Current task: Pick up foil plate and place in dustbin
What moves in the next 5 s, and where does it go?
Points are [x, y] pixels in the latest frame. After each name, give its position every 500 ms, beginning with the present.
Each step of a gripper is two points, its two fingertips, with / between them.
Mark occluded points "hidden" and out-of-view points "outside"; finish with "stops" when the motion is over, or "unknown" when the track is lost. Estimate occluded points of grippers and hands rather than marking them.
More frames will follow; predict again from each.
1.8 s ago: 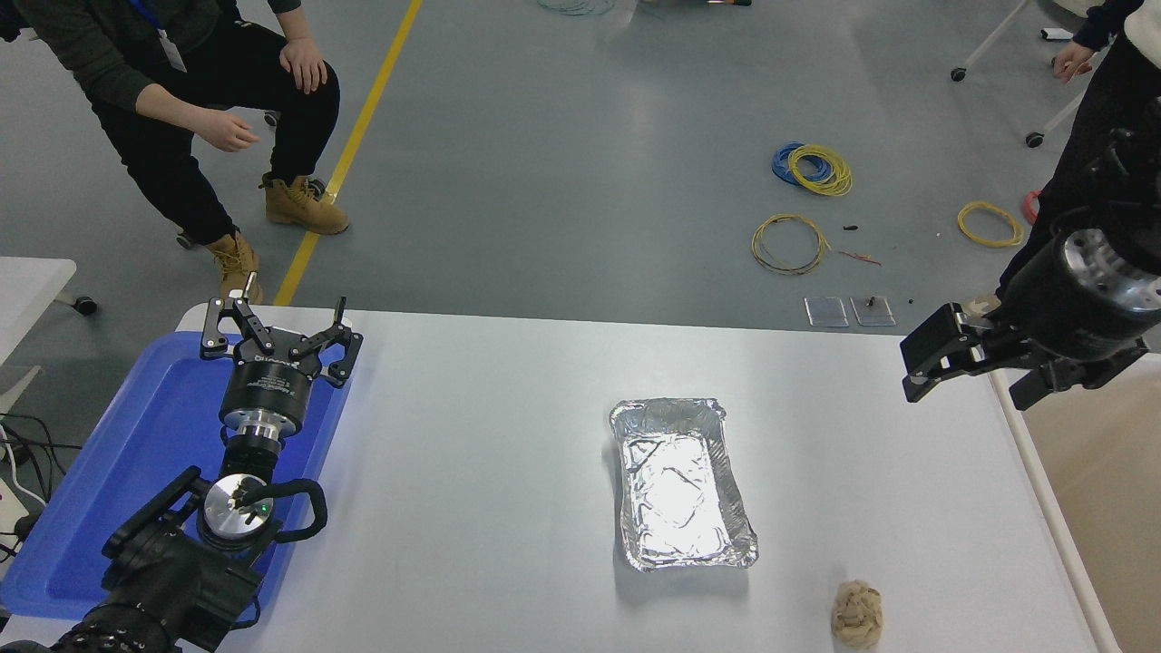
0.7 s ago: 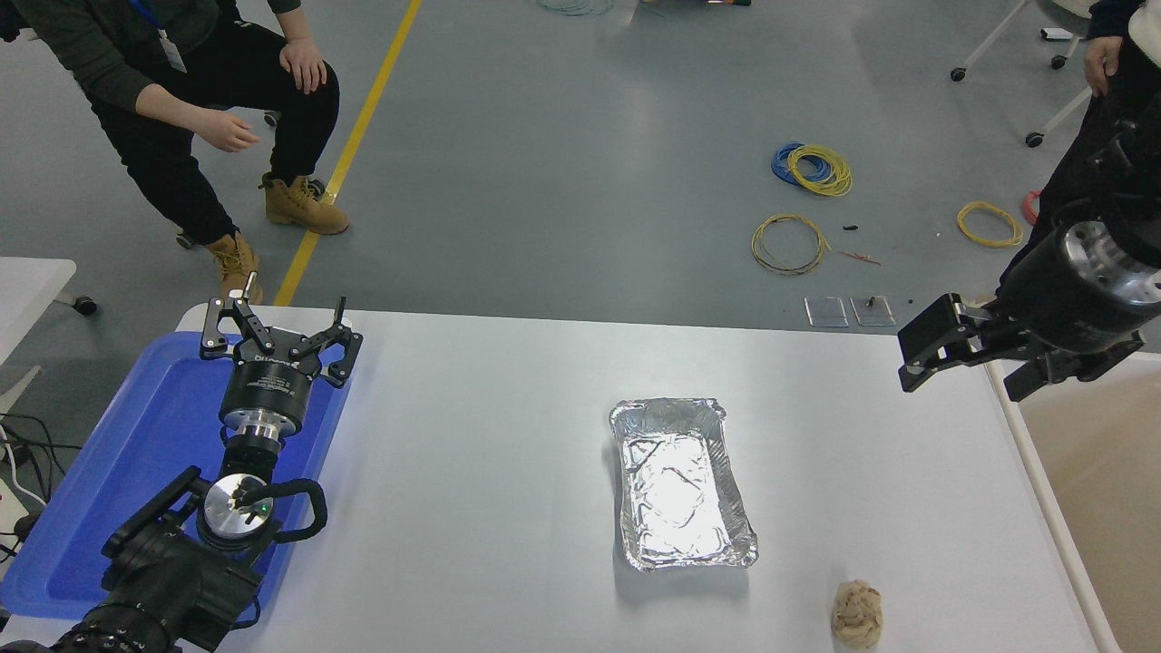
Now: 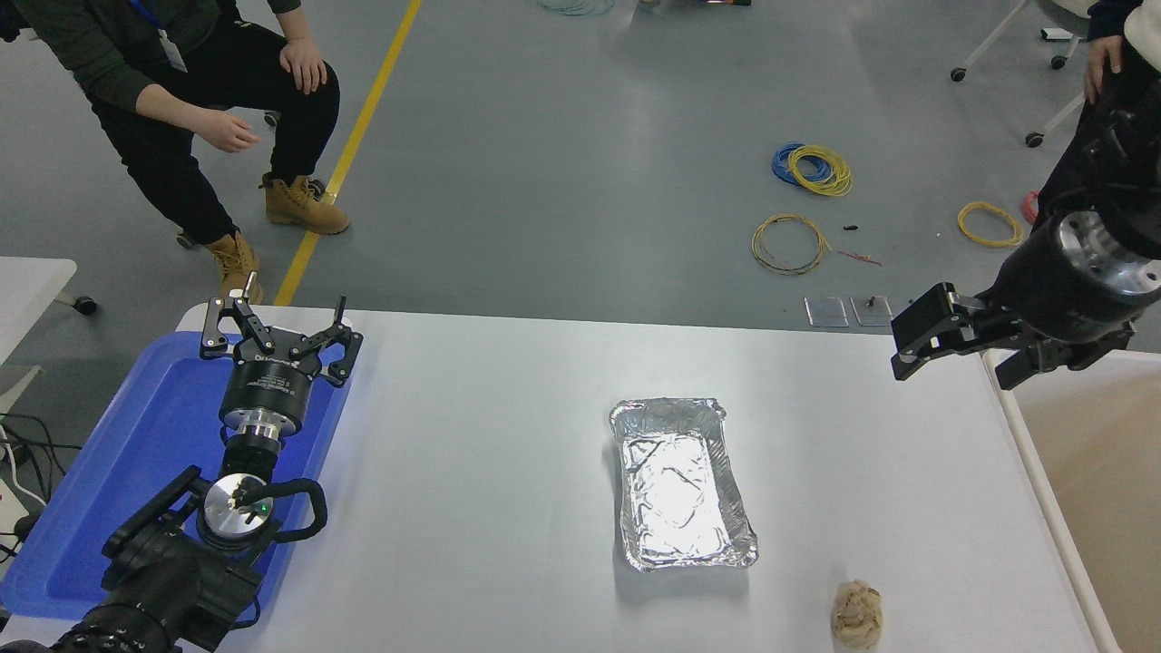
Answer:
robot's right gripper: [904, 367]/[1002, 378] [878, 349]/[971, 360] [833, 312]/[918, 321] [768, 338]/[849, 339] [725, 399]/[799, 394] [684, 440]/[751, 439] [691, 459]/[755, 461] [710, 471]/[746, 473] [725, 475]/[729, 475] [724, 478]/[724, 478] [725, 461]/[725, 461]

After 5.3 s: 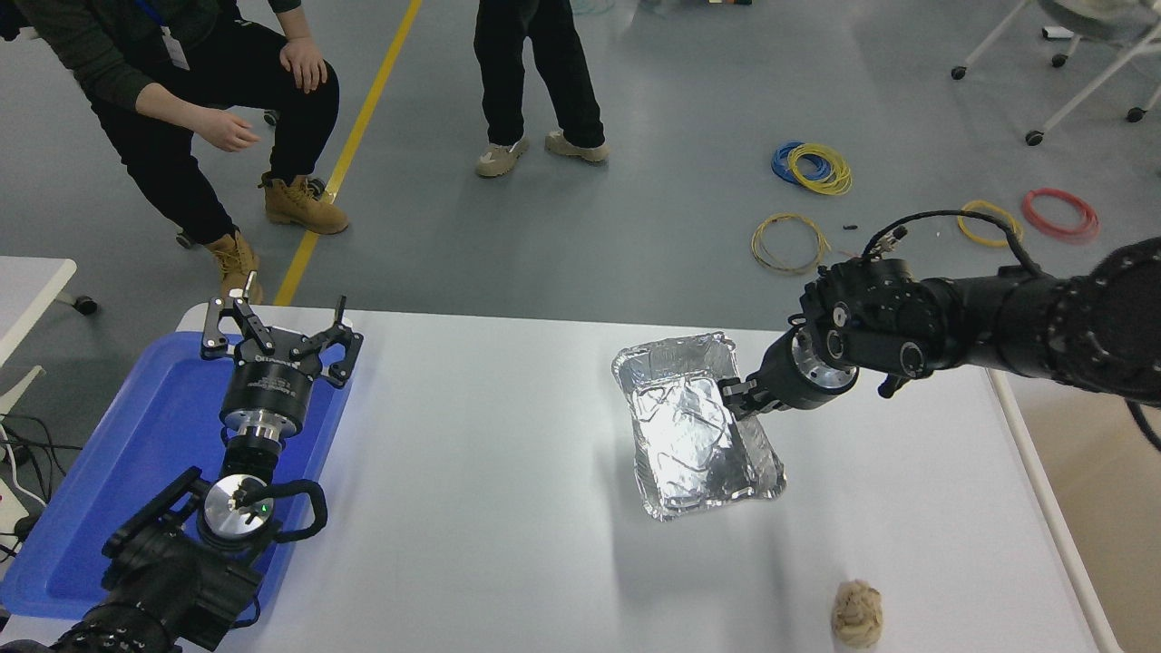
silver foil tray: [697, 426] [756, 309] [791, 219] [798, 210] [946, 207] [1099, 221] [1159, 279] [1159, 370] [1159, 456] [1159, 498] hidden
robot's right gripper: [743, 410]/[743, 410] [809, 292]/[809, 292] [848, 204]/[848, 204] [854, 194]/[854, 194] [986, 193]/[986, 193] outside outside outside outside outside outside

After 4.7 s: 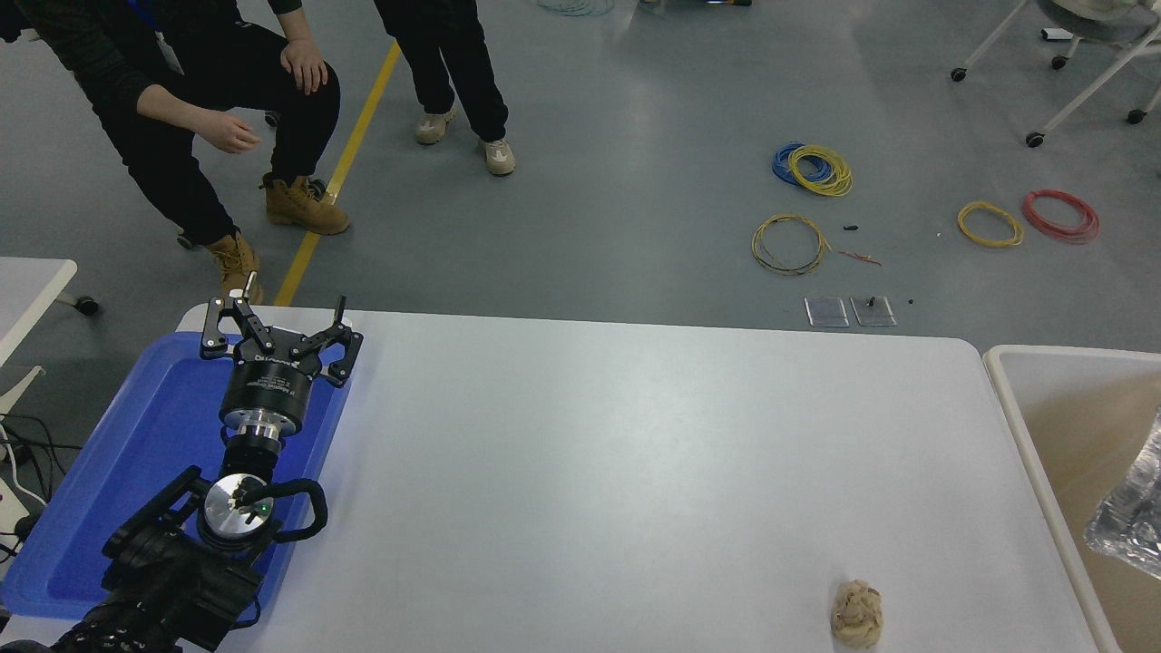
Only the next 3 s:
robot's right gripper: outside outside outside [1043, 190]/[1133, 206] [874, 204]/[954, 209] [843, 297]/[927, 294] [877, 353]/[970, 351]

